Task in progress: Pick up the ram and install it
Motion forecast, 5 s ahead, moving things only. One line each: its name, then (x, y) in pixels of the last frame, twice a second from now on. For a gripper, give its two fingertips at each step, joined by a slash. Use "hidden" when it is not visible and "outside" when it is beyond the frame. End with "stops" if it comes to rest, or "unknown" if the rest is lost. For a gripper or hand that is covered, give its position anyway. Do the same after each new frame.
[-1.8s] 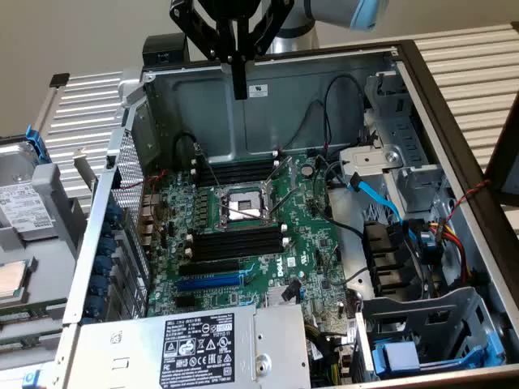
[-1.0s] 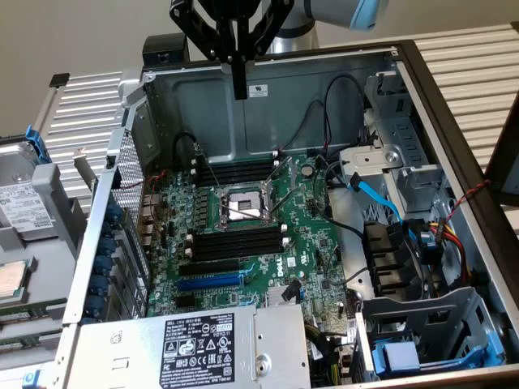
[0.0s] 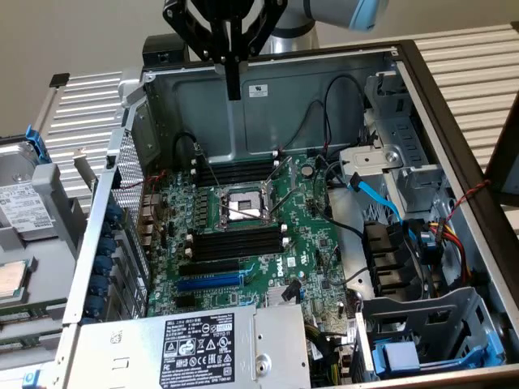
black robot gripper: (232, 100)/(238, 100) (213, 102)/(219, 102) (195, 105)/(201, 104) (175, 107)/(182, 106) (156, 110)/(163, 109) (136, 112)/(143, 111) (117, 115)/(124, 114) (97, 119)/(104, 118) (76, 123)/(84, 122) (56, 128)/(63, 127) outside

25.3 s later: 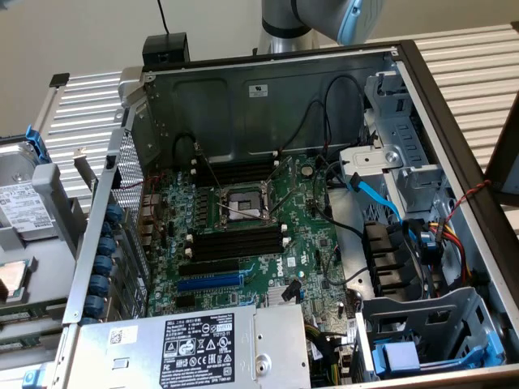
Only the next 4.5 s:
black robot gripper: (4, 298)/(6, 293) (10, 305)/(13, 300) (16, 312)/(19, 306) (21, 318)/(24, 313) (23, 321)/(26, 315) (25, 323)/(28, 317) (27, 325)/(29, 319) (26, 327)/(30, 318) stops

